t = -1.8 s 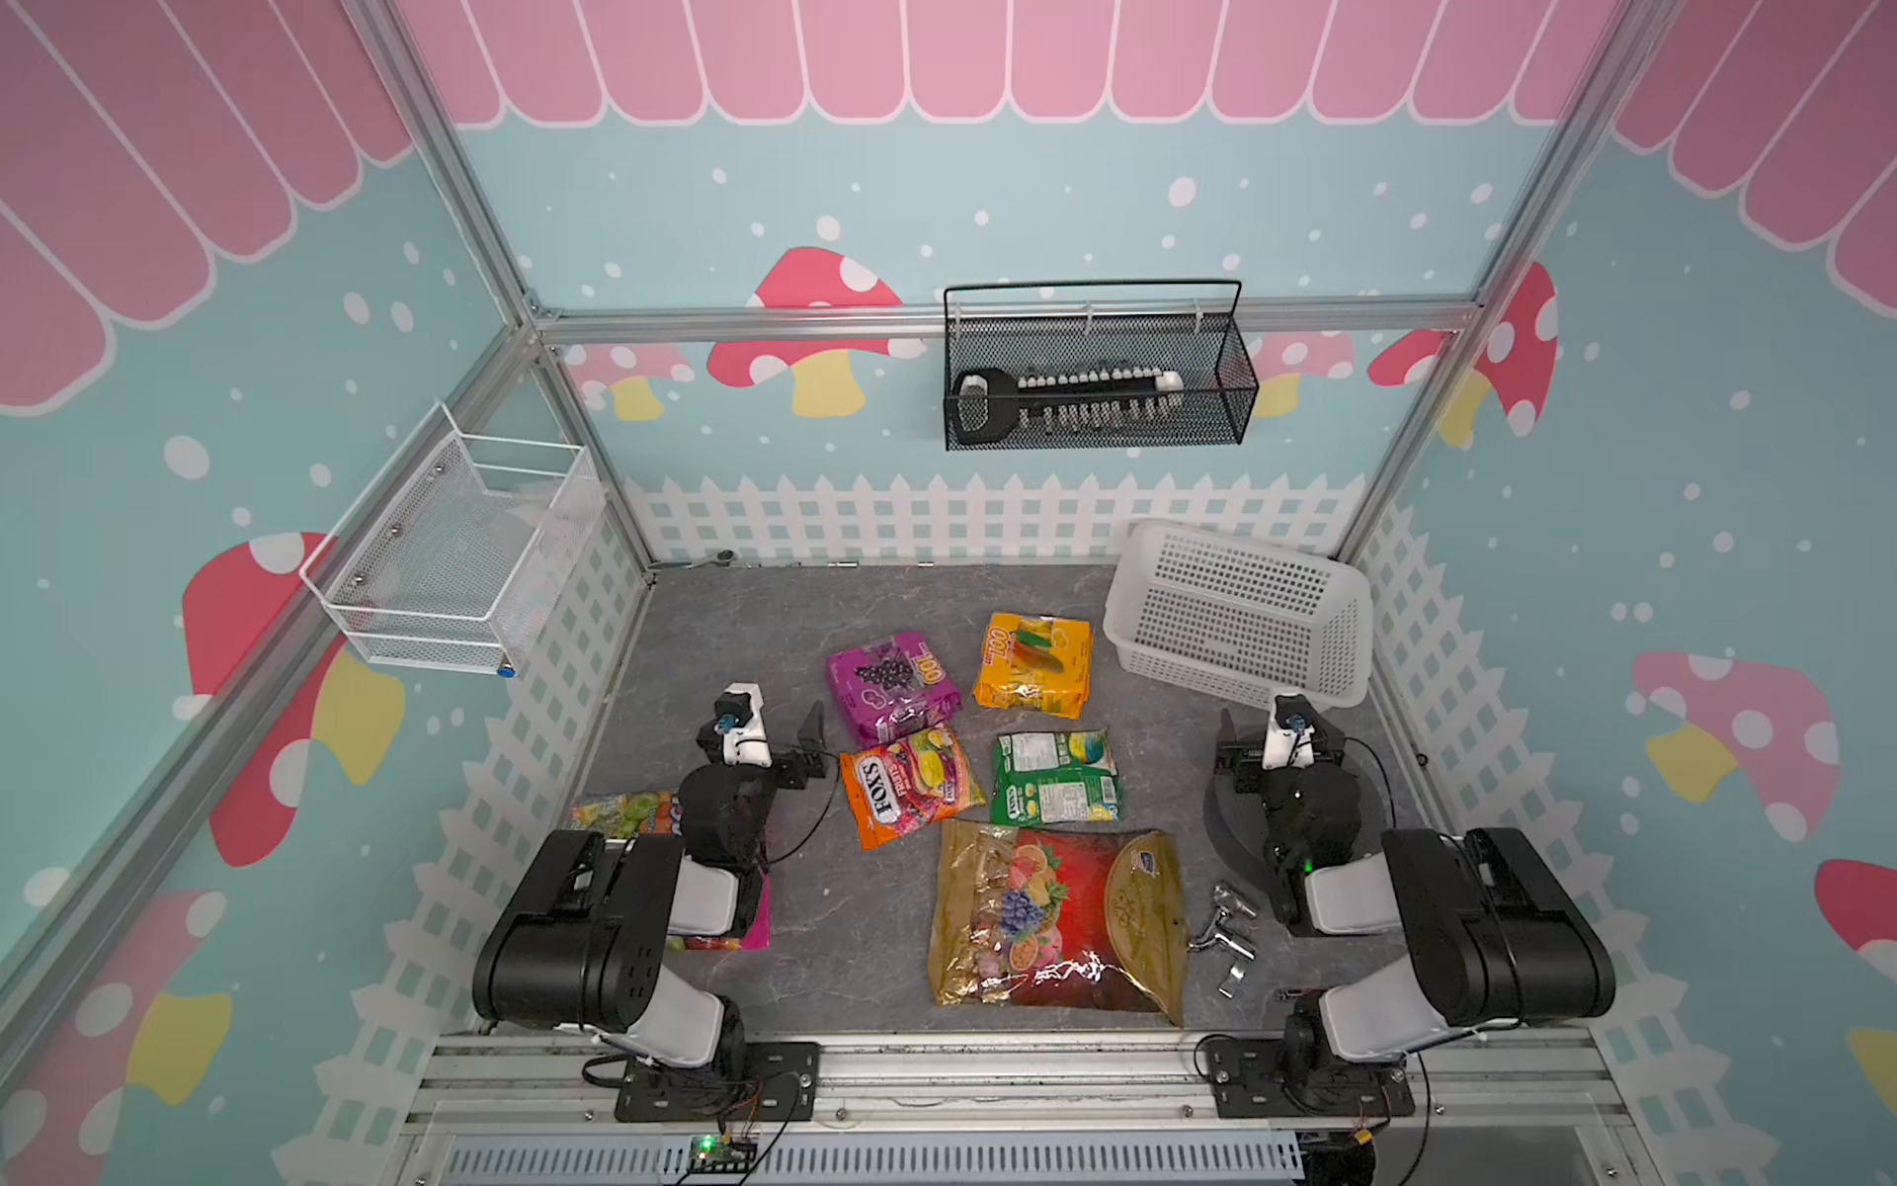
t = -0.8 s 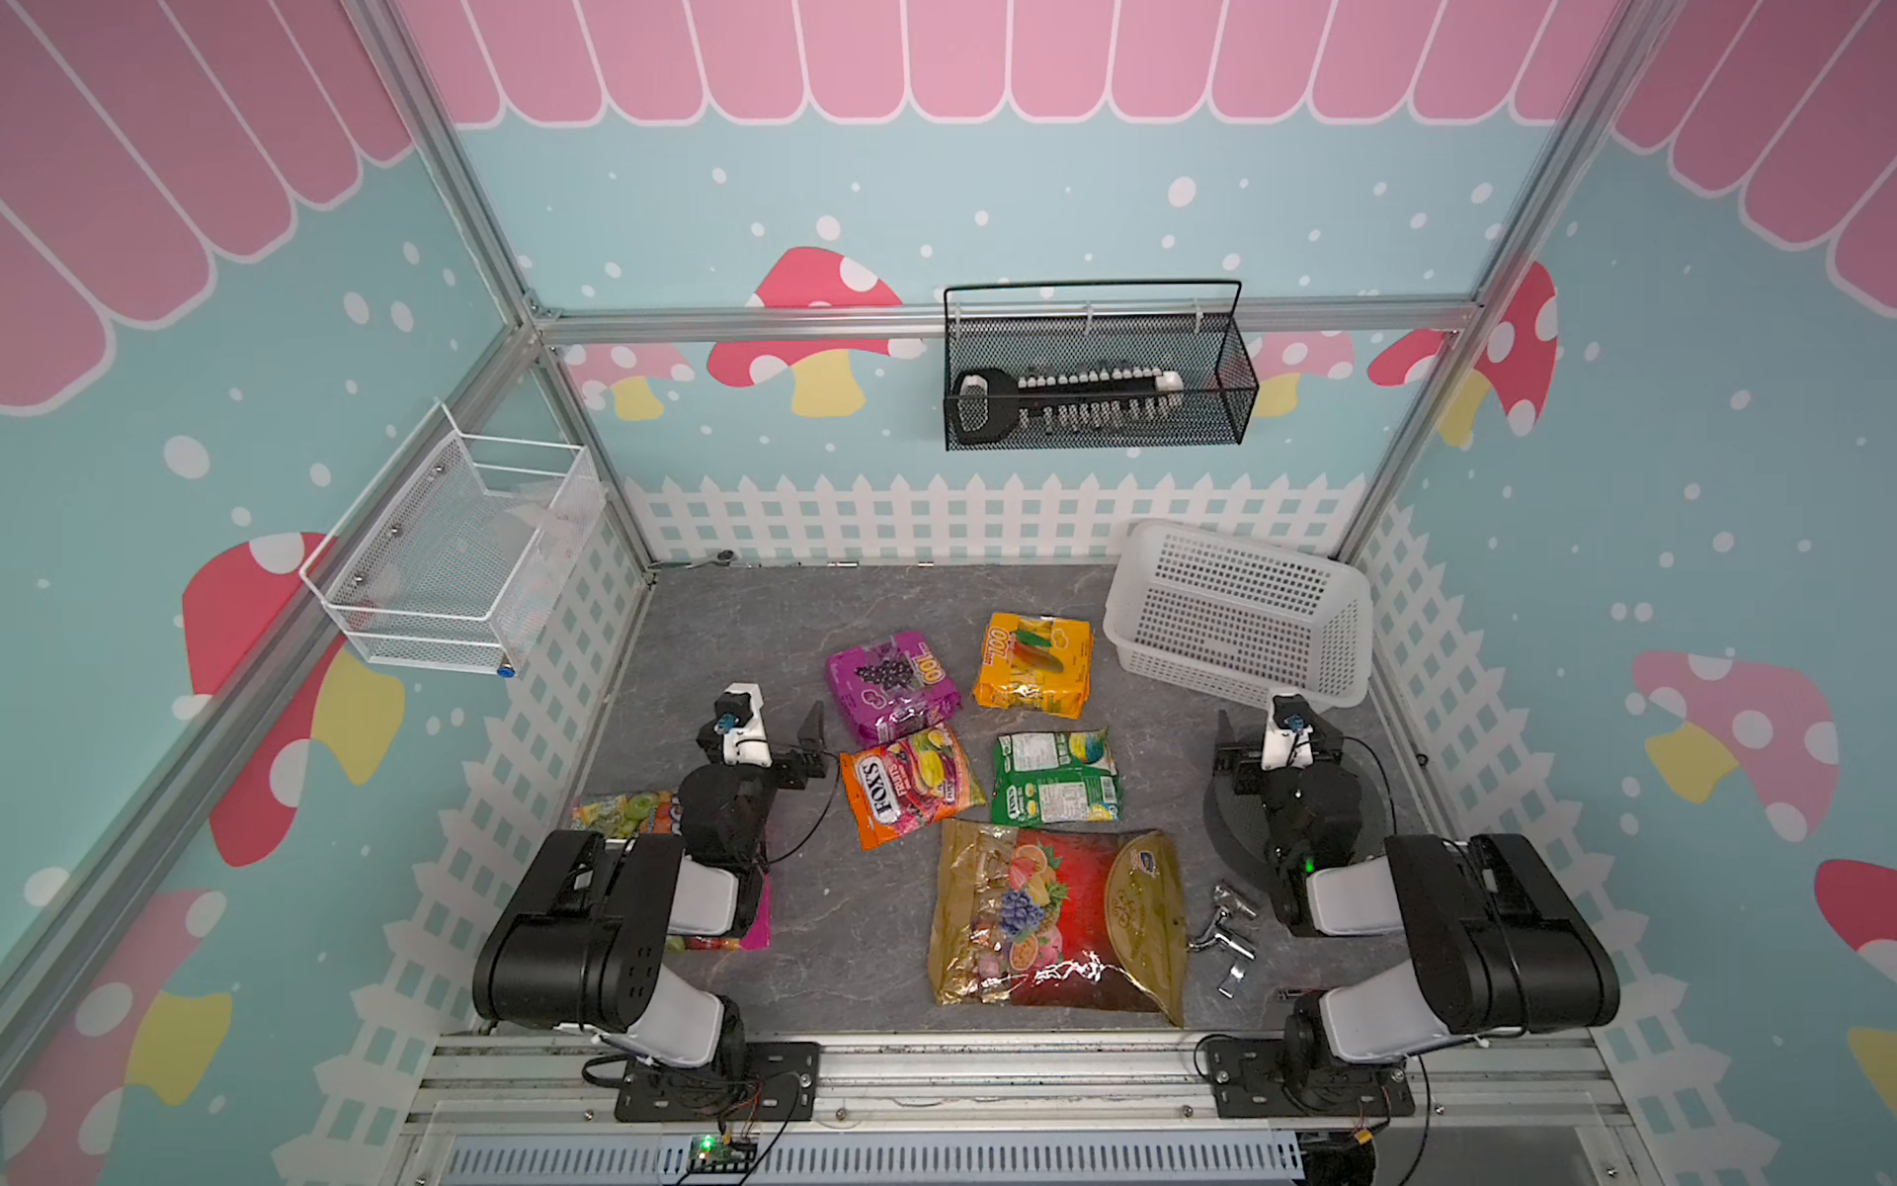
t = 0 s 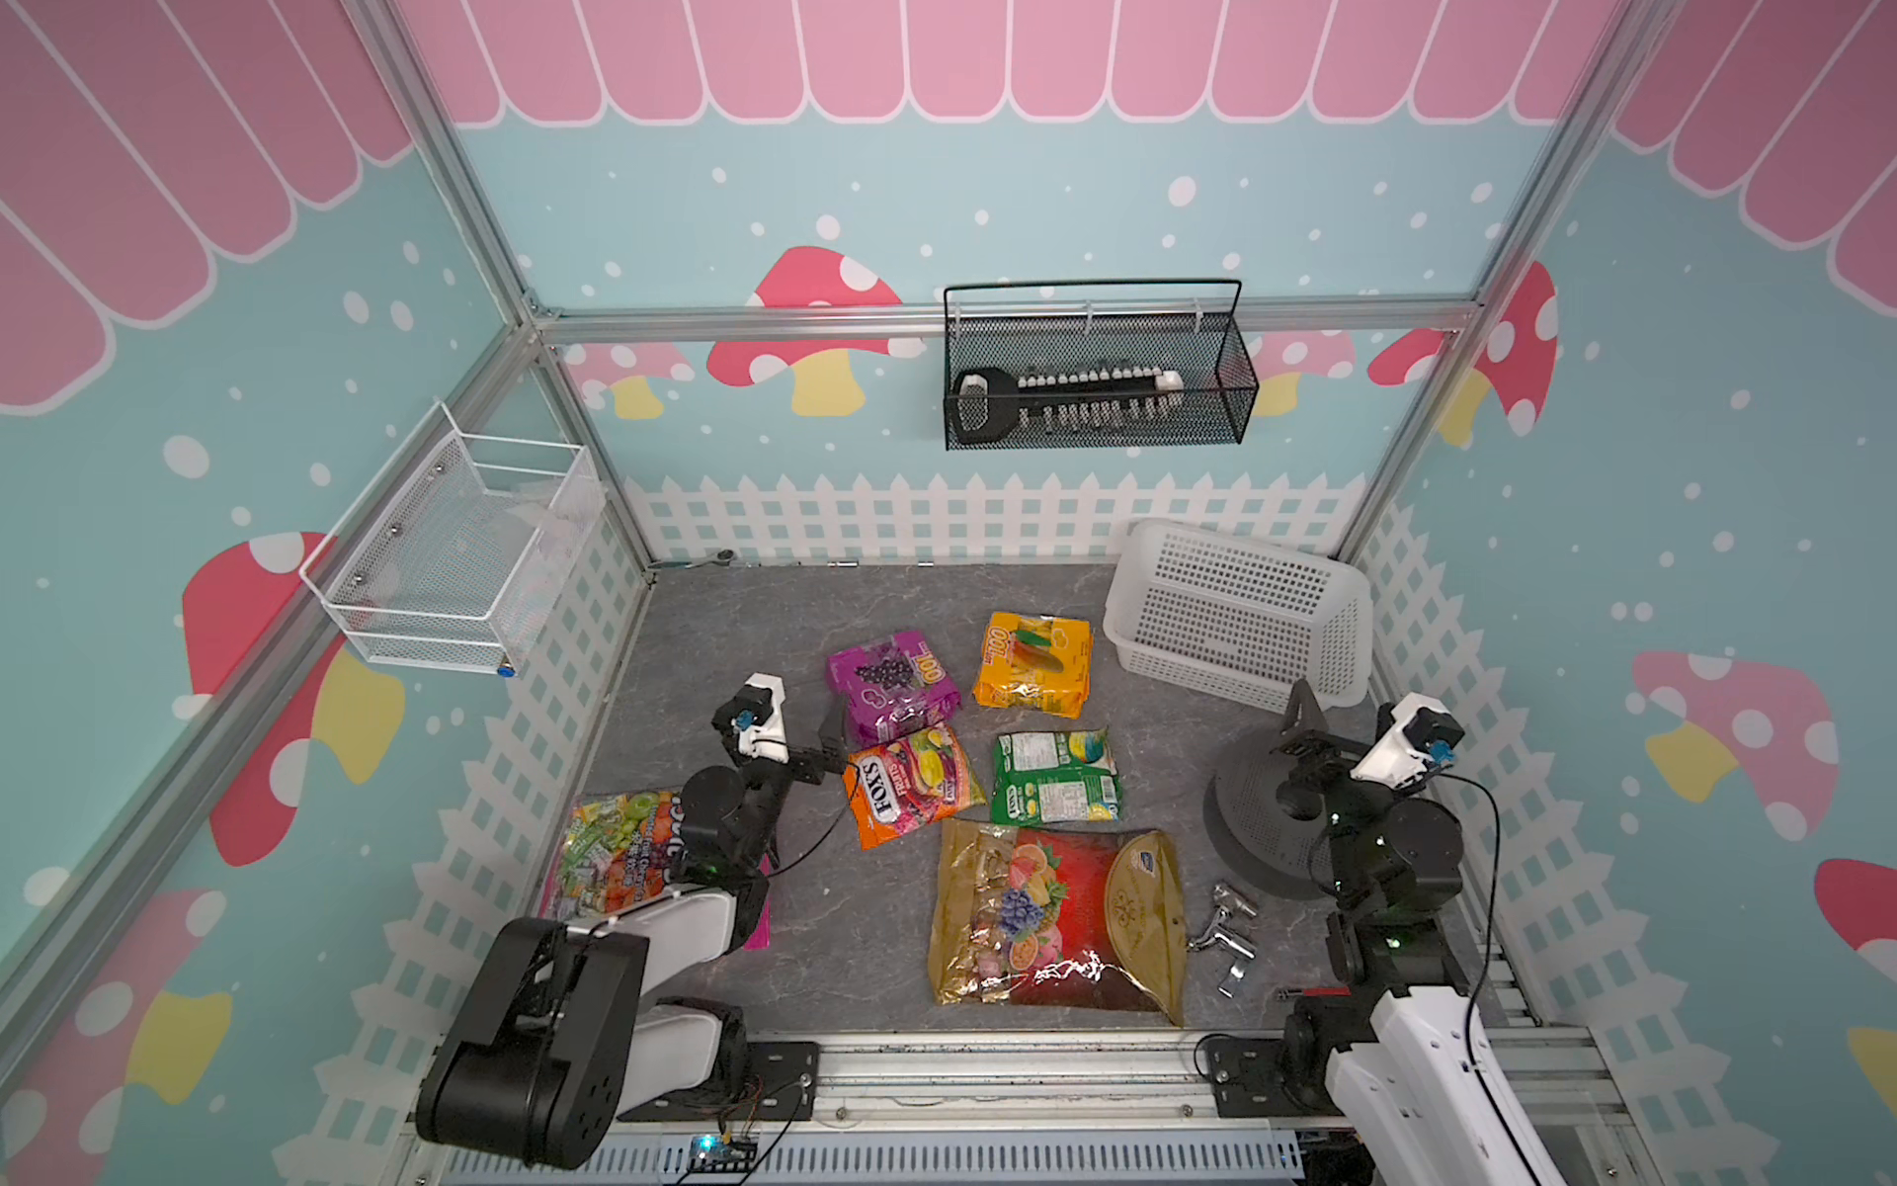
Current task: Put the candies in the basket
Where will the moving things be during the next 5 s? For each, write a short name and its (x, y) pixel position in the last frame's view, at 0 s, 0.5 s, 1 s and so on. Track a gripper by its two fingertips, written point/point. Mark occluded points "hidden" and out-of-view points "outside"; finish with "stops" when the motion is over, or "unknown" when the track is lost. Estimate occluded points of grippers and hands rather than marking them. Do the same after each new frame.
yellow candy bag: (1031, 664) (1031, 664) (1031, 664) (1031, 664) (1028, 667) (1024, 672) (1033, 653) (1079, 612) (1185, 588) (1190, 596) (1098, 614)
white plastic basket: (1236, 617) (1236, 617) (1236, 617) (1236, 617) (1236, 617) (1236, 617) (1236, 617) (1236, 617) (1236, 617) (1234, 621) (1155, 621)
robot's left gripper: (771, 681)/(846, 696) (790, 645)/(863, 651) (798, 648)/(865, 638) (851, 677)/(910, 672) (852, 685)/(907, 678) (854, 693)/(907, 682) (864, 700)/(915, 687) stops
robot's right gripper: (1299, 683)/(1379, 707) (1206, 649)/(1271, 669) (1088, 666)/(1137, 675) (1065, 673)/(1094, 679) (1069, 677)/(1071, 678) (1057, 674)/(1058, 674) (1057, 638)/(1058, 638) (1095, 593)/(1096, 593) (1219, 558)/(1221, 559) (1214, 584)/(1216, 584) (1095, 594)/(1096, 594)

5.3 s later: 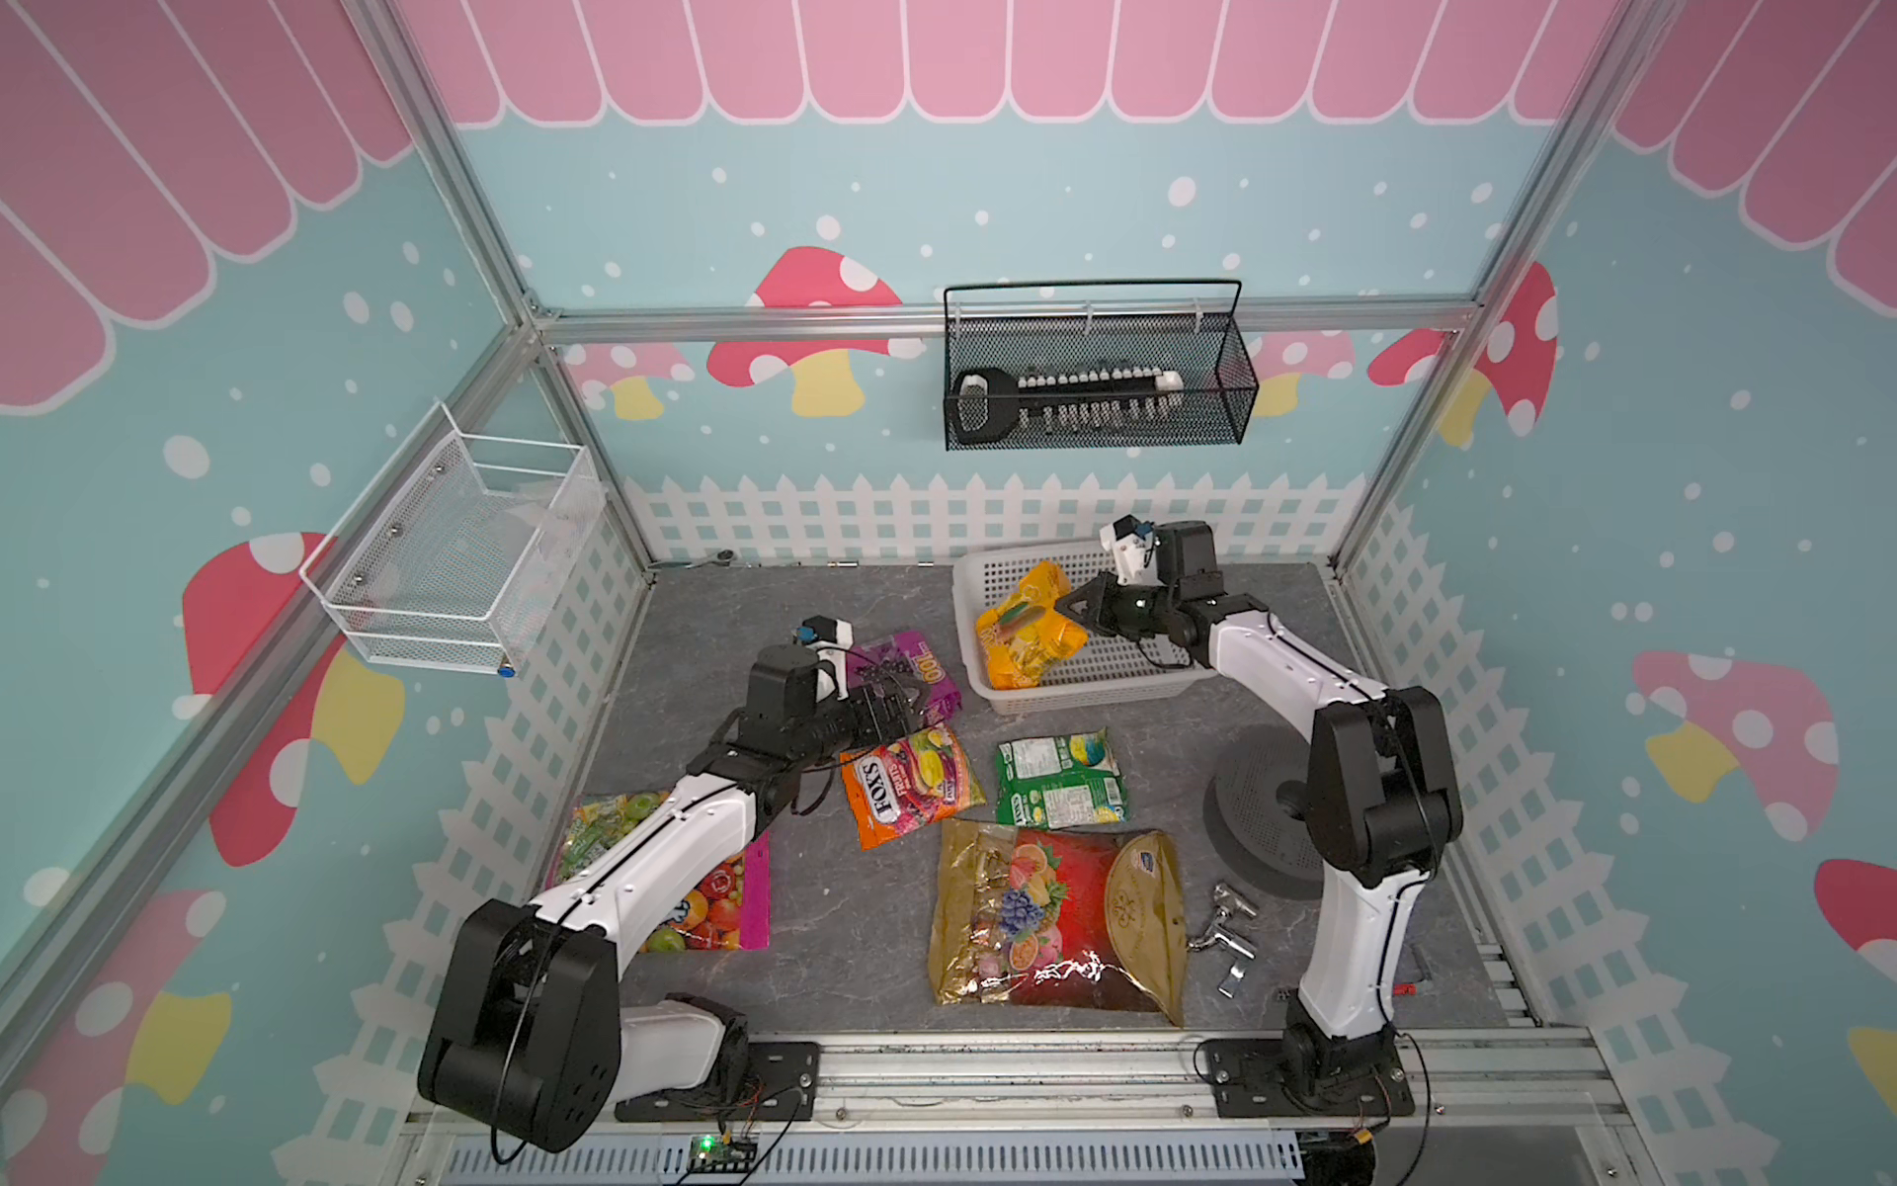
yellow candy bag: (1031, 626) (1055, 632) (1084, 616) (1100, 612) (1100, 614) (1103, 612) (1113, 608) stops
robot's left gripper: (871, 704)/(927, 690) (871, 705)/(927, 691) (871, 707)/(927, 693) (871, 708)/(927, 694) (868, 710)/(925, 696) (864, 710)/(921, 695) (862, 712)/(919, 696) (850, 755)/(904, 727) (831, 730)/(873, 702) (837, 724)/(865, 709) (829, 717)/(830, 717)
robot's right gripper: (1059, 603)/(1059, 604) (1101, 620)/(1103, 620) (1134, 599)/(1135, 599) (1146, 593)/(1153, 593) (1099, 565)/(1136, 561) (1049, 624)/(1097, 602) (1076, 620)/(1125, 598) (1049, 589)/(1104, 575) (955, 647)/(992, 635) (949, 664)/(985, 652) (916, 658)/(951, 645)

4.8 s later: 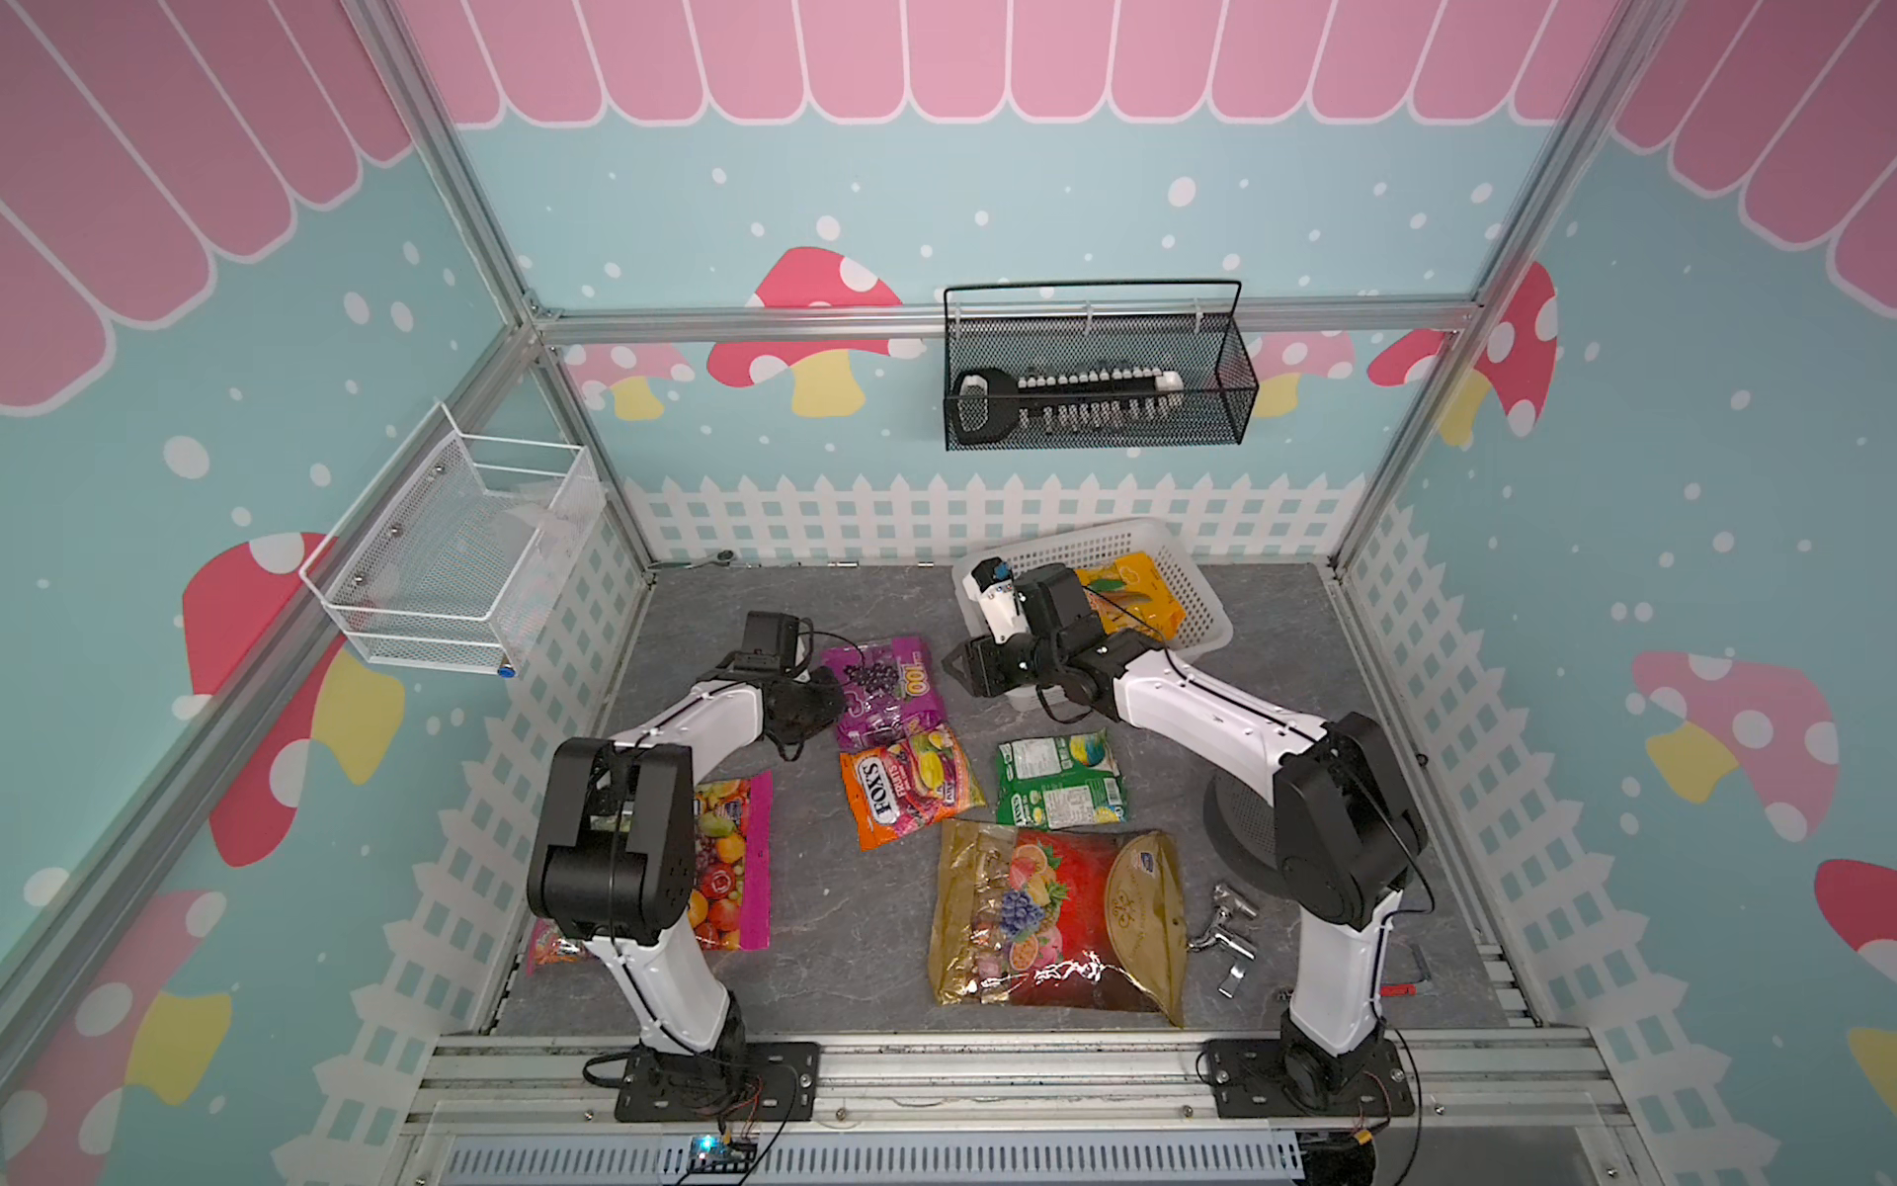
purple candy bag: (883, 688) (866, 703) (858, 710) (864, 669) (934, 622) (1022, 605) (1040, 617) (1030, 620) stops
robot's left gripper: (834, 712)/(839, 709) (820, 733)/(822, 732) (822, 736)/(823, 735) (821, 700)/(822, 699) (908, 642)/(909, 641) (1010, 625)/(1011, 624) (1017, 641)/(1019, 641) (1002, 635)/(1003, 634) (970, 626)/(997, 616) (972, 597)/(997, 593) (935, 597)/(971, 588)
robot's right gripper: (944, 663)/(976, 652) (886, 682)/(923, 672) (897, 697)/(900, 696) (898, 674)/(899, 674) (974, 591)/(976, 590) (1088, 579)/(1090, 578) (1083, 595)/(1085, 595) (1056, 597)/(1058, 597) (1041, 603)/(1068, 601) (1046, 598)/(1081, 593) (1030, 650)/(1068, 642)

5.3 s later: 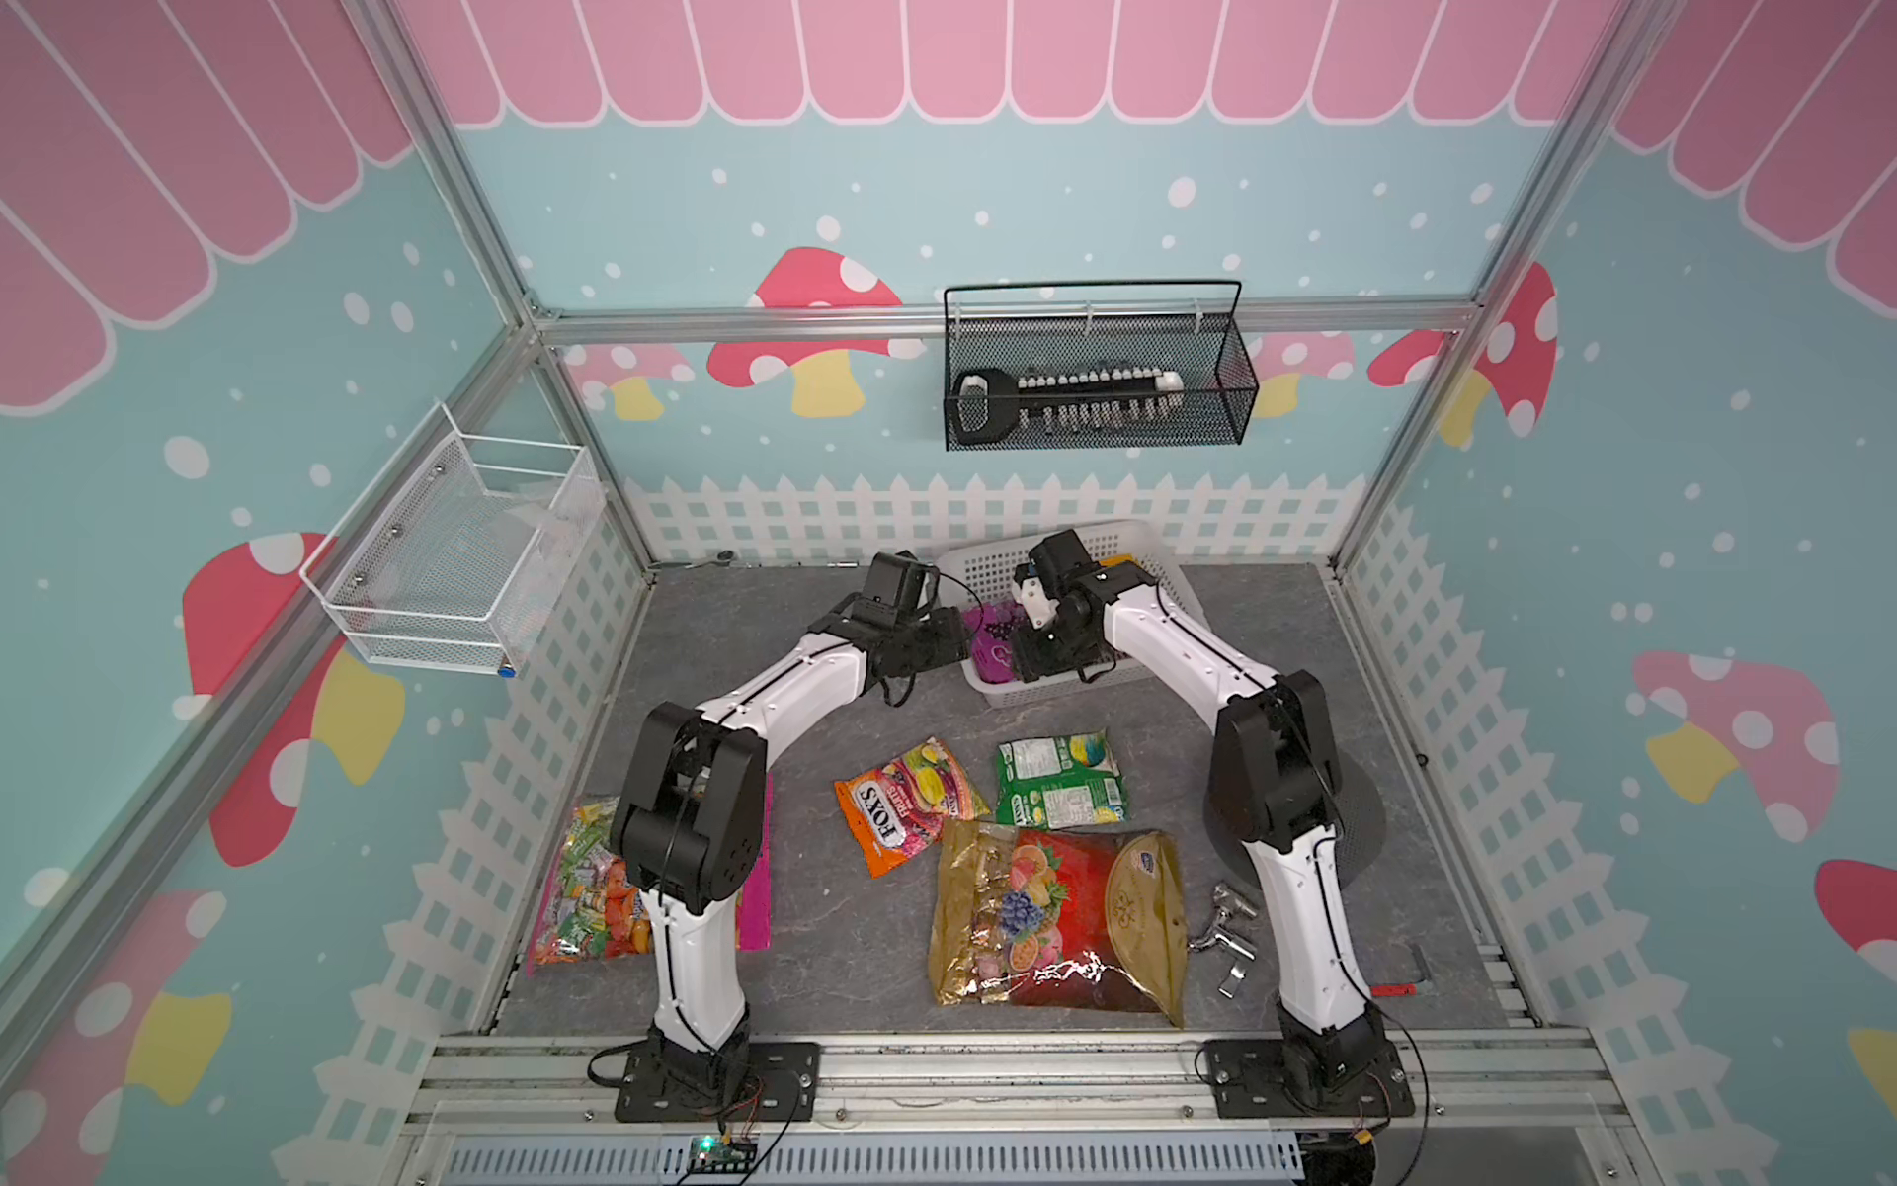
robot's left gripper: (936, 647)/(972, 635) (942, 673)/(973, 661) (949, 678)/(978, 667) (965, 682)/(986, 673) (973, 681)/(988, 675) (976, 680)/(987, 675) (977, 679)/(986, 675) (973, 681)/(986, 674) (955, 665)/(969, 657) stops
robot's right gripper: (1015, 671)/(1049, 663) (1008, 657)/(1044, 651) (986, 622)/(1024, 617) (1019, 652)/(1063, 653) (1027, 670)/(1060, 662) (1017, 665)/(1050, 659) (1000, 627)/(1033, 624) (994, 622)/(1036, 612) (1014, 669)/(1051, 658) (1004, 674)/(1043, 659) (991, 657)/(1032, 651)

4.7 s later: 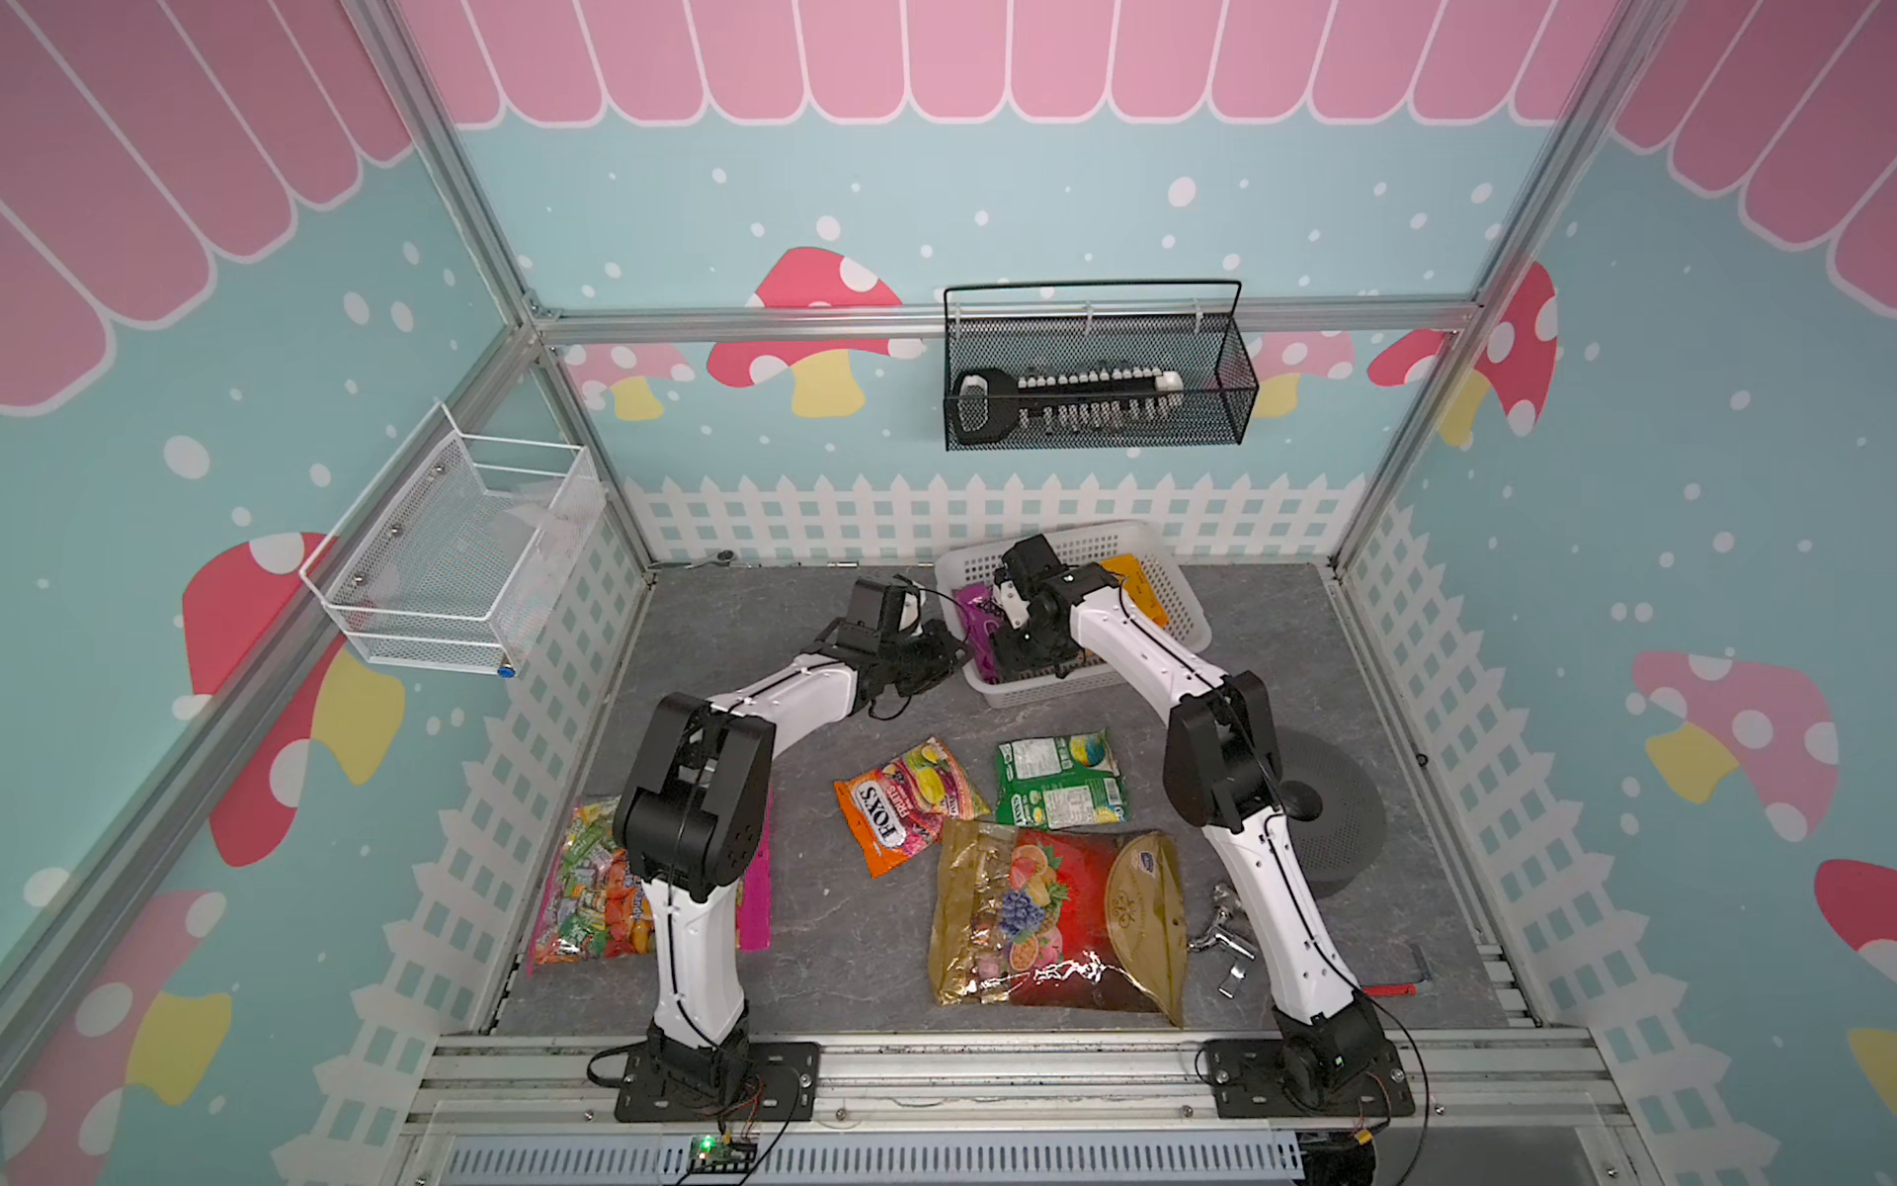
yellow candy bag: (1103, 608) (1105, 608) (1098, 616) (1092, 635) (1087, 641) (1083, 645) stops
purple candy bag: (1014, 629) (1011, 621) (1006, 625) (1000, 638) (992, 644) (985, 648) (982, 652) stops
white plastic basket: (1070, 611) (1070, 608) (1065, 616) (1054, 637) (1047, 646) (1041, 649) (1038, 652) stops
robot's left gripper: (967, 658)/(973, 654) (968, 653)/(974, 650) (965, 659)/(970, 655) (947, 680)/(953, 676) (934, 688)/(940, 684) (921, 690)/(926, 686) (919, 690)/(923, 687) (916, 689)/(921, 686) (903, 687)/(909, 683) (875, 661)/(889, 653) (856, 737)/(880, 724)
robot's right gripper: (998, 670)/(1038, 657) (990, 648)/(1030, 643) (986, 640)/(1029, 635) (1025, 597)/(1065, 592) (1021, 634)/(1037, 632) (1021, 637)/(1041, 634) (1015, 658)/(1035, 656) (1027, 660)/(1039, 659) (1025, 661)/(1054, 657) (1028, 636)/(1060, 626) (1040, 741)/(1075, 722)

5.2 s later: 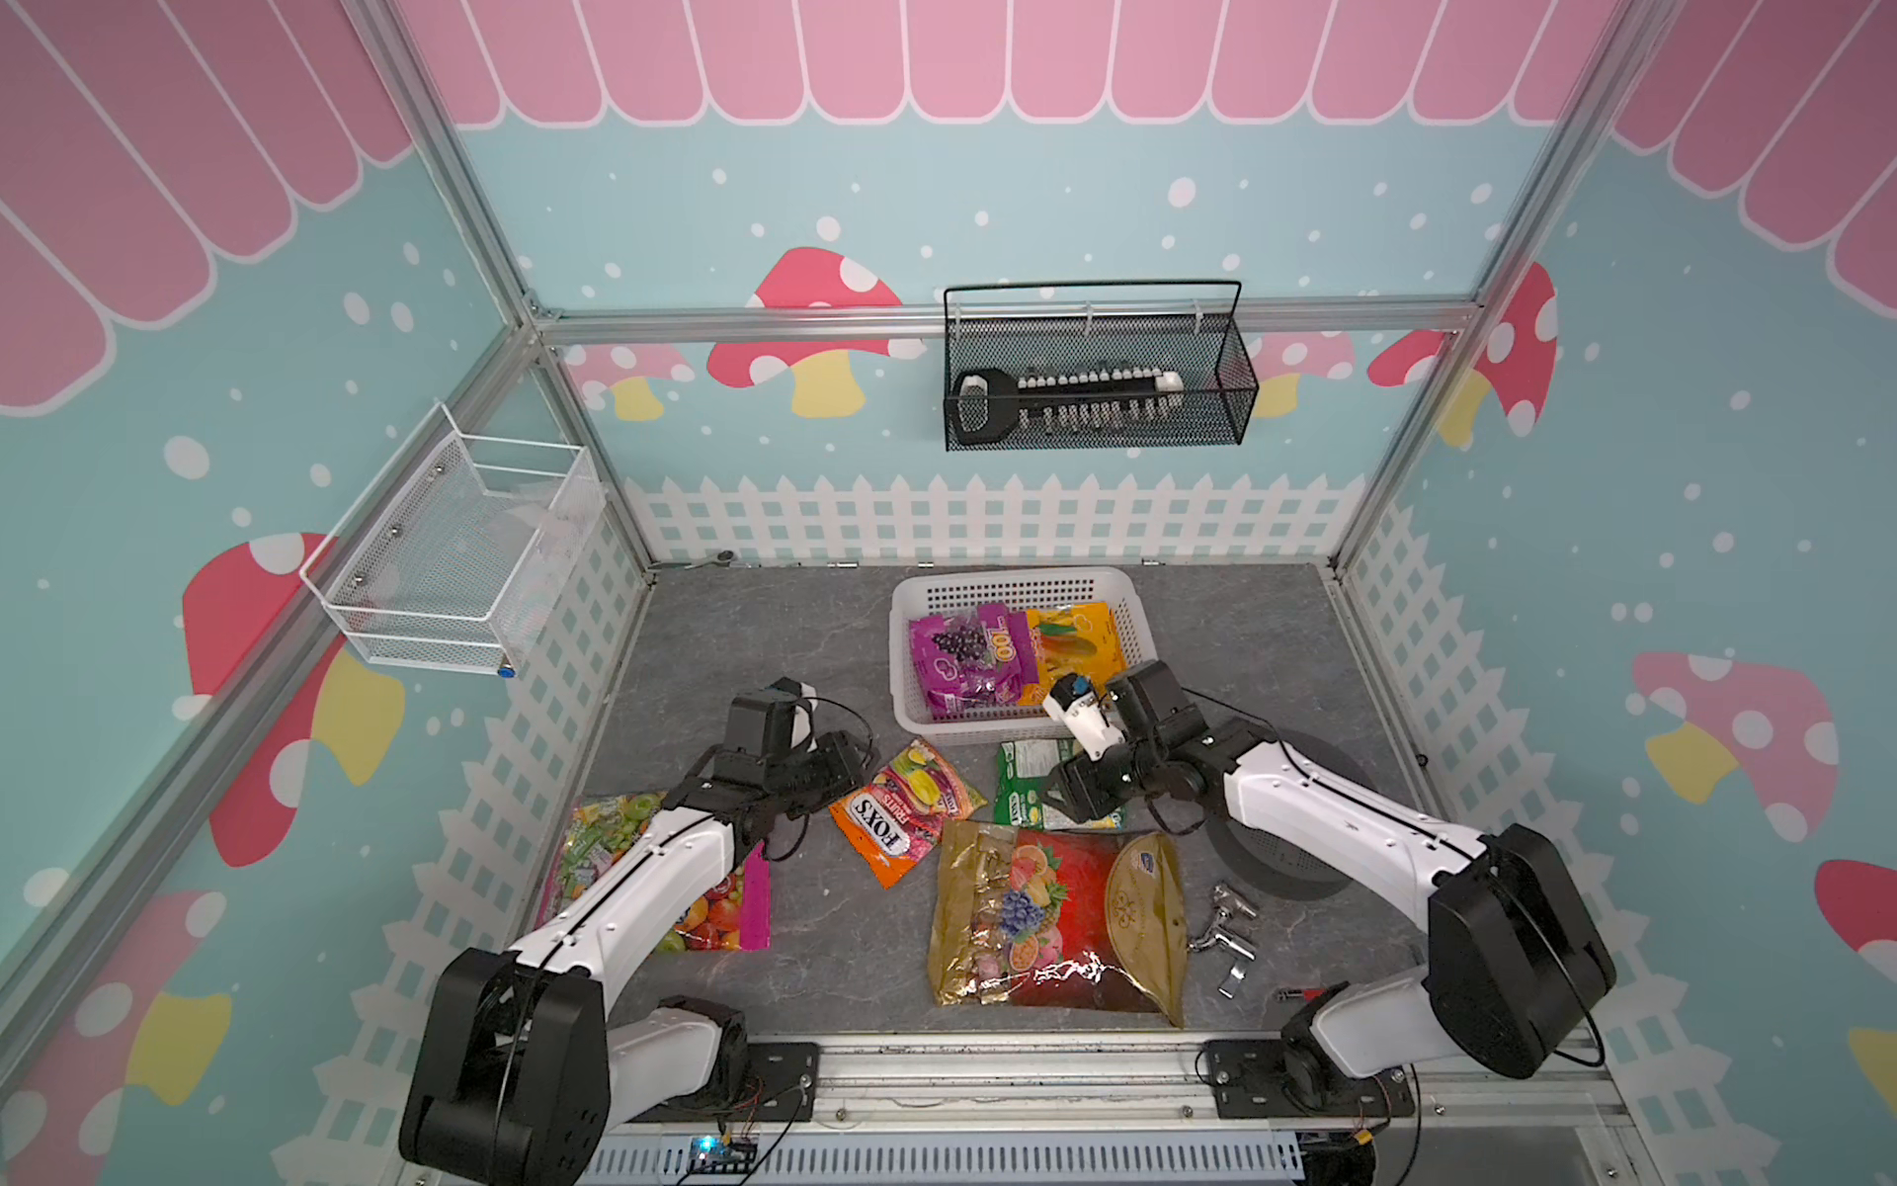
robot's left gripper: (853, 770)/(878, 755) (836, 831)/(857, 814) (842, 825)/(844, 823) (827, 814)/(852, 795) (836, 791)/(854, 777) (843, 768)/(864, 752) (815, 780)/(841, 758) (841, 804)/(850, 796) (851, 751)/(852, 751) (859, 761)/(860, 759) (842, 742)/(842, 740)
robot's right gripper: (1040, 794)/(1072, 774) (1031, 805)/(1064, 788) (1005, 794)/(1037, 773) (996, 783)/(1027, 759) (993, 778)/(1024, 755) (992, 768)/(1022, 744) (989, 769)/(1020, 745) (989, 769)/(1020, 745) (952, 805)/(976, 758) (911, 847)/(934, 763) (866, 873)/(889, 787)

